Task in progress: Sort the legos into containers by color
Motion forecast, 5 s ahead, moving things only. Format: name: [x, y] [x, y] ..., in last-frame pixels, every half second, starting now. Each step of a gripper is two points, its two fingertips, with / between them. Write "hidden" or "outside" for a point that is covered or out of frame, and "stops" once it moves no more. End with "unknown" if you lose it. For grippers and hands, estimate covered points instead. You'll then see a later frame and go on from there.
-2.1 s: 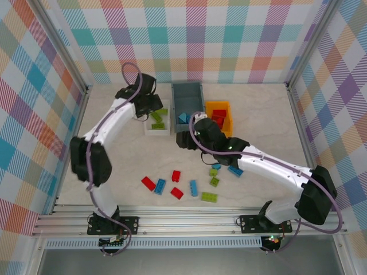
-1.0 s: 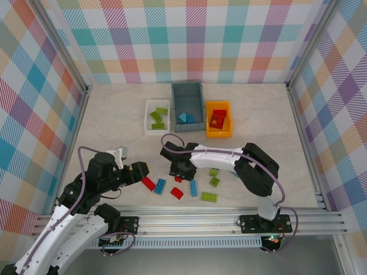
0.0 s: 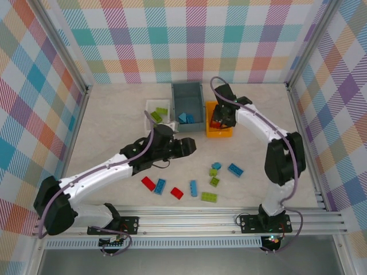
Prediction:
long green lego brick: [209, 197] [209, 197] [209, 197] [209, 197] hidden hidden hidden [197, 151] hidden [160, 115] [162, 118]
robot's left gripper: [184, 147]/[195, 145] [200, 140]/[213, 139] [193, 157]/[205, 157] [203, 185]/[216, 192] [207, 189]/[211, 206] [206, 191]/[208, 204] [209, 193]/[209, 200] [183, 140]/[189, 144] [154, 121]/[160, 121] [154, 110]/[161, 109] [150, 113]/[161, 112]
robot's right gripper: [218, 118]/[224, 120] [211, 109]/[221, 112] [218, 105]/[229, 109] [229, 142]/[243, 145] [237, 152]/[253, 157] [240, 154]/[255, 159] [240, 153]/[255, 158] [228, 152]/[238, 147] [179, 153]/[191, 144] [169, 145]/[183, 136] [179, 144]/[193, 138]

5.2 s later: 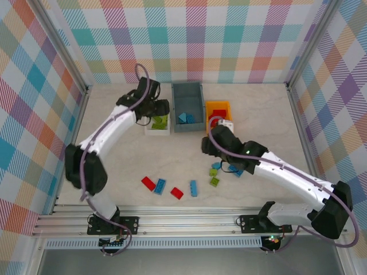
wide blue lego brick: [236, 170] [237, 169] [239, 167] [226, 155] [200, 130] [190, 116] stops
robot's left gripper: [154, 110]/[166, 109] [198, 177]/[209, 183] [209, 186]/[220, 192] [204, 181]/[216, 187] [156, 135]/[170, 133] [155, 137]/[168, 135] [157, 140]/[171, 138] [150, 146]/[163, 144] [140, 163]/[152, 159] [149, 185]/[161, 184] [157, 180]/[169, 183]
robot's right gripper: [206, 142]/[220, 143] [229, 170]/[246, 172] [233, 171]/[248, 172] [235, 164]/[241, 165] [192, 125]/[199, 125] [187, 107]/[193, 108] [185, 111]/[196, 110] [181, 95]/[191, 94] [190, 149]/[201, 145] [183, 188]/[193, 180] [190, 183]/[201, 177]

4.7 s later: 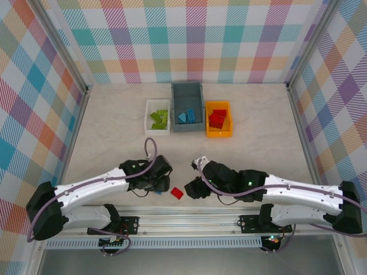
wide blue lego brick: [160, 186] [160, 186] [160, 186] [160, 186] [160, 186] [160, 186] [163, 181] [182, 129] [188, 106] [193, 104] [193, 104]
robot's left gripper: [152, 183]/[165, 184] [167, 180]/[179, 182] [144, 178]/[159, 175] [152, 179]/[164, 177] [155, 181]/[167, 181] [156, 182]/[166, 183] [161, 176]/[167, 177] [183, 115]/[188, 114] [184, 104]/[189, 103] [186, 102]/[196, 99] [168, 103]/[180, 98]
robot's right gripper: [186, 187]/[196, 179] [193, 181]/[204, 175] [195, 180]/[206, 174] [195, 180]/[206, 174] [195, 180]/[206, 174] [194, 180]/[206, 174] [194, 178]/[206, 172] [202, 128]/[214, 129] [203, 123]/[215, 125] [201, 125]/[213, 128] [197, 139]/[209, 139]

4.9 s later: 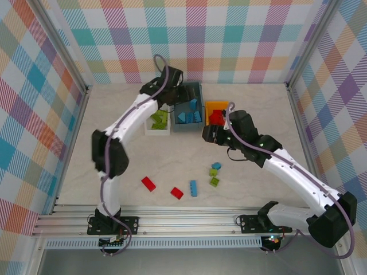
long red lego brick: [149, 183] [149, 183] [149, 183] hidden hidden [221, 114] stops
robot's left gripper: [179, 98]/[191, 95] [130, 150]/[141, 144] [101, 189]/[110, 181] [104, 188]/[114, 180] [144, 170]/[154, 164] [194, 148]/[205, 146] [203, 145]/[214, 144] [202, 157]/[216, 158] [209, 163]/[223, 166] [210, 164]/[225, 168] [210, 170]/[220, 172]
robot's right gripper: [204, 131]/[216, 133] [165, 170]/[177, 163] [142, 189]/[153, 180] [148, 183]/[153, 180] [198, 126]/[205, 126] [218, 111]/[223, 111] [217, 108]/[227, 108] [222, 104]/[235, 105] [236, 138]/[250, 141] [238, 143]/[252, 146] [236, 145]/[250, 148]

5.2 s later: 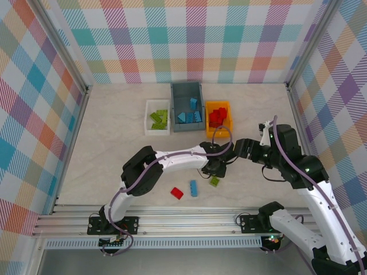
robot's left gripper: [211, 171]/[219, 173] [207, 167]/[213, 168] [155, 123]/[161, 121] [153, 109]/[159, 107] [151, 112]/[162, 108] [157, 150]/[169, 147] [153, 178]/[164, 175] [160, 164]/[170, 161] [169, 150]/[180, 147] [172, 154]/[183, 151] [165, 179]/[178, 173]
robot's right gripper: [236, 145]/[250, 148] [234, 146]/[247, 149] [192, 157]/[204, 152] [170, 144]/[182, 139] [179, 153]/[192, 149] [191, 188]/[203, 186] [190, 188]/[197, 187] [189, 142]/[195, 142] [182, 106]/[187, 106] [179, 106]/[189, 106] [182, 105]/[195, 103]

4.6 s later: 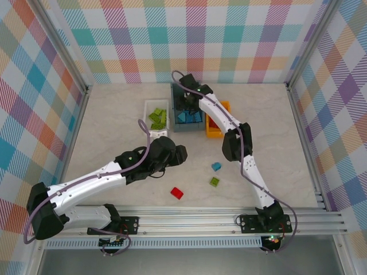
medium red lego brick: [177, 193] [177, 193] [177, 193] [180, 190] [182, 184] hidden [218, 127] [216, 128] stops
robot's left gripper: [172, 153]/[184, 151] [166, 176]/[178, 170] [170, 194]/[182, 183] [174, 195]/[181, 189] [183, 174]/[189, 170] [214, 127]/[219, 126] [215, 121]/[225, 121] [210, 118]/[222, 117] [169, 163]/[182, 164] [163, 176]/[174, 176] [163, 176]/[174, 176]
robot's right gripper: [180, 107]/[190, 107] [181, 101]/[193, 100] [200, 168]/[211, 163] [201, 174]/[212, 169] [209, 163]/[222, 160] [224, 137]/[237, 140] [228, 139]/[242, 141] [226, 151]/[240, 154] [211, 177]/[226, 180] [210, 174]/[224, 179] [208, 170]/[223, 169]

